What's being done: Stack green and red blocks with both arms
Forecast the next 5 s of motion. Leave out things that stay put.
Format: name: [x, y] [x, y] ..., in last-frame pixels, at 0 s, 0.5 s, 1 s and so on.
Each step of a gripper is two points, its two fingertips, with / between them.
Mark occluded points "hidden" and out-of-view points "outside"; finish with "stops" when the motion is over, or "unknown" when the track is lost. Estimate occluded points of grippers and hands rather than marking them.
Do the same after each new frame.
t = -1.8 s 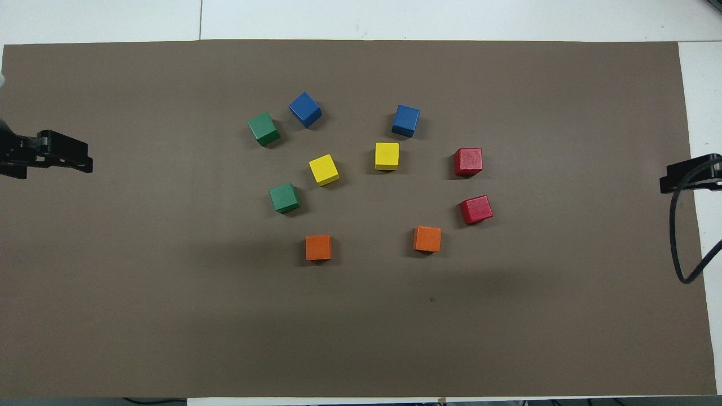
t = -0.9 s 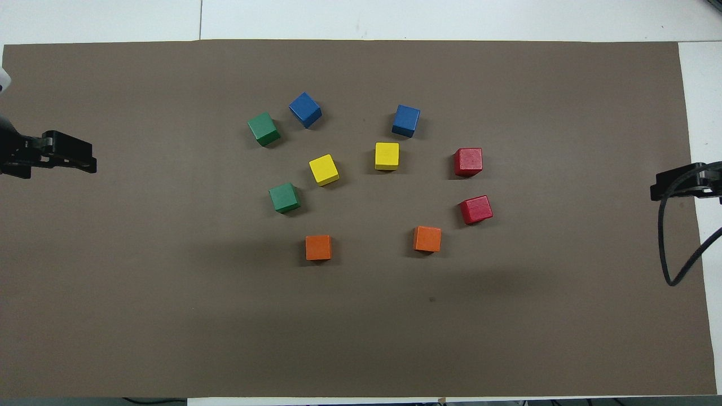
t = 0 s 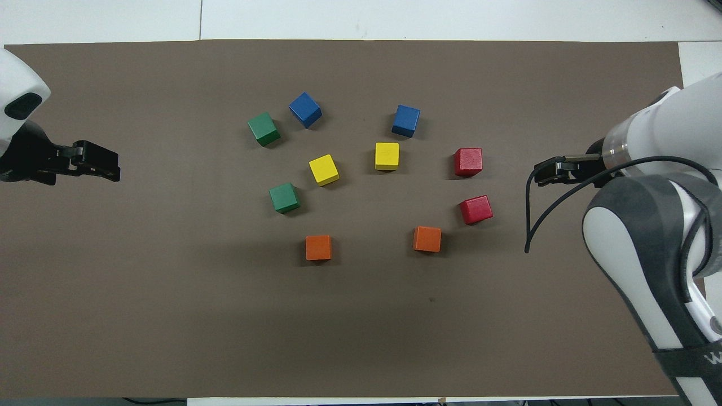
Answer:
green block: [284, 198] [284, 198] [284, 198] [284, 198] [284, 198] [284, 198] [284, 198] [285, 199] [285, 201] [283, 198] [207, 184]
robot's left gripper: [114, 174]/[52, 177] [113, 168]/[51, 173] [178, 167]/[121, 176] [226, 164]/[177, 172] [241, 161]/[197, 173] [295, 167]/[257, 184] [295, 174]/[258, 190] [301, 184]/[264, 200] [302, 190]/[268, 203] [294, 197]/[272, 204] [209, 183]/[184, 186]
robot's right gripper: [594, 181]/[542, 180] [561, 180]/[513, 179] [527, 176]/[482, 175] [504, 183]/[461, 189] [501, 187]/[460, 195] [505, 189]/[464, 197] [505, 193]/[464, 201] [504, 197]/[464, 205] [502, 201]/[462, 209] [499, 200]/[460, 208] [491, 201]/[463, 206]

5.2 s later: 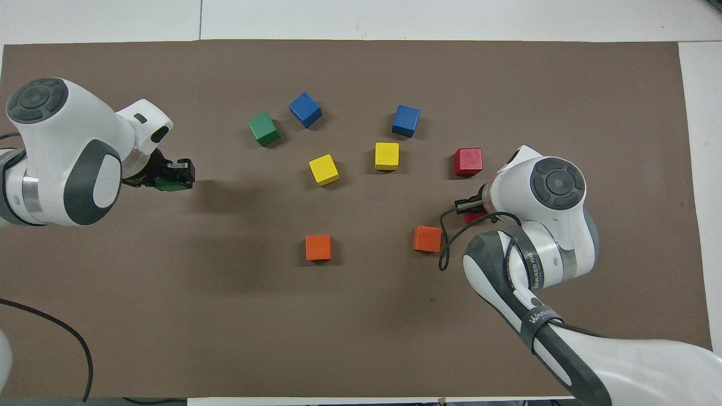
red block: [476, 210] [511, 186] [587, 178] [575, 180] [570, 185] stops
robot's left gripper: [188, 182]/[164, 185] [187, 187]/[163, 189] [173, 186]/[150, 186] [176, 187]/[154, 187] [176, 188]/[153, 189] [174, 184]/[136, 187] [187, 153]/[147, 161] [250, 123]/[213, 141] [267, 112]/[234, 135] [276, 113]/[243, 135] [272, 108]/[239, 129]
robot's right gripper: [488, 202]/[465, 206] [522, 180]/[497, 182] [603, 174]/[577, 173] [588, 173]/[564, 174] [584, 173]/[560, 177] [583, 176]/[560, 179] [582, 176]/[559, 179] [582, 175]/[559, 179] [581, 177]/[558, 180] [579, 181]/[556, 184] [591, 177]/[551, 182]

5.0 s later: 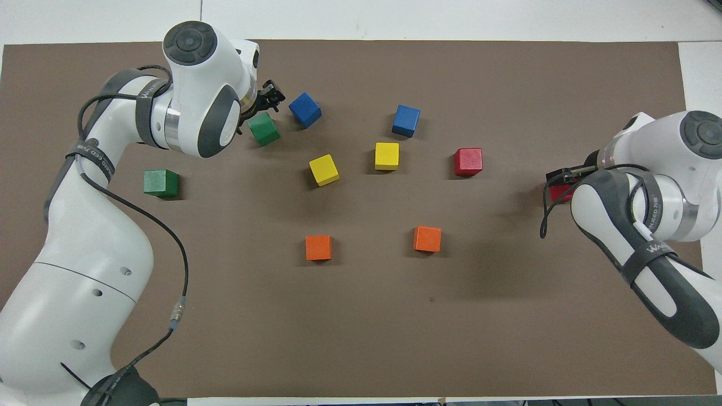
green block: [264, 129] [264, 129] [263, 131] [231, 133] [162, 146] [131, 165] [139, 170] [143, 173] stops
robot's left gripper: [272, 108]/[239, 129] [275, 111]/[243, 131] [276, 122]/[254, 135] [255, 131]/[233, 139] [173, 147]/[147, 148] [144, 164]/[120, 164] [154, 169]/[131, 168] [158, 173]/[135, 172] [159, 174]/[135, 173] [172, 174]/[131, 173] [164, 165]/[123, 166]
robot's right gripper: [591, 177]/[552, 182] [571, 152]/[525, 156] [505, 146]/[463, 162] [488, 141]/[456, 169] [489, 147]/[460, 176] [531, 149]/[490, 158] [534, 139]/[490, 139] [507, 136]/[465, 136] [492, 141]/[451, 142] [488, 149]/[449, 150] [485, 154]/[449, 155]

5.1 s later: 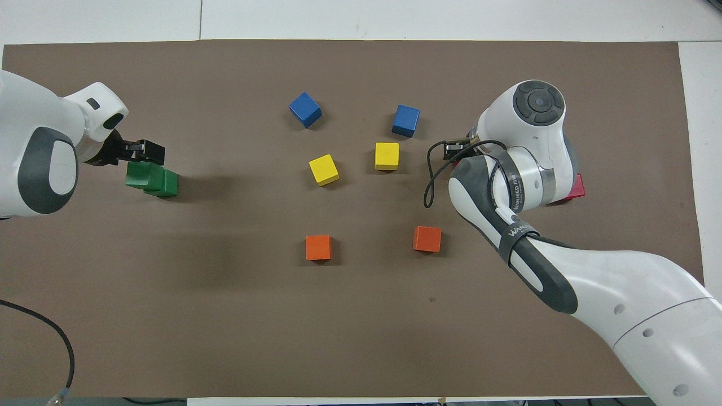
red block: hidden hidden [538, 145] [568, 163] [579, 175] [580, 184] stops
robot's left gripper: [159, 159]/[117, 160] [130, 148]/[83, 149] [109, 164]/[56, 166] [114, 174]/[62, 176] [125, 187]/[71, 191] [130, 192]/[76, 196] [134, 190]/[80, 193] [134, 189]/[80, 192] [136, 191]/[82, 194] stops
robot's right gripper: [480, 156]/[452, 157] [499, 139]/[475, 139] [578, 130]/[553, 132] [590, 155]/[566, 157] [584, 172]/[560, 174] [586, 177]/[562, 179] stops

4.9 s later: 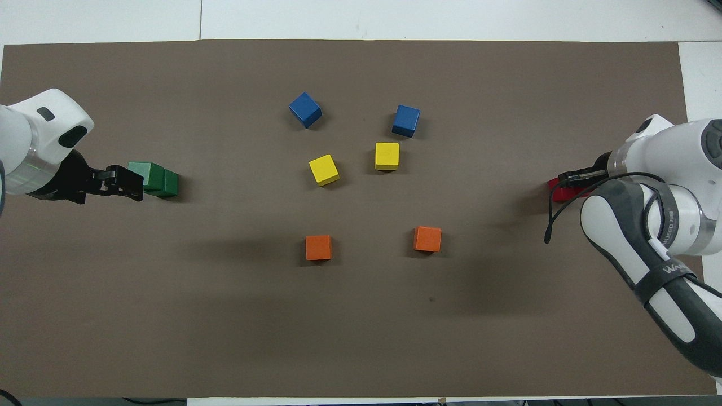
robot's left gripper: [137, 194]/[82, 197] [137, 194]/[83, 197] [135, 192]/[80, 195] [123, 191]/[66, 195] stops
robot's right gripper: [587, 179]/[563, 182] [590, 178]/[561, 182] [594, 175]/[559, 179] [589, 155]/[545, 160] [639, 135]/[586, 140] [714, 179]/[648, 181] [711, 196]/[647, 197] [718, 202]/[654, 201] outside/[663, 201] outside/[672, 194] outside/[674, 190]

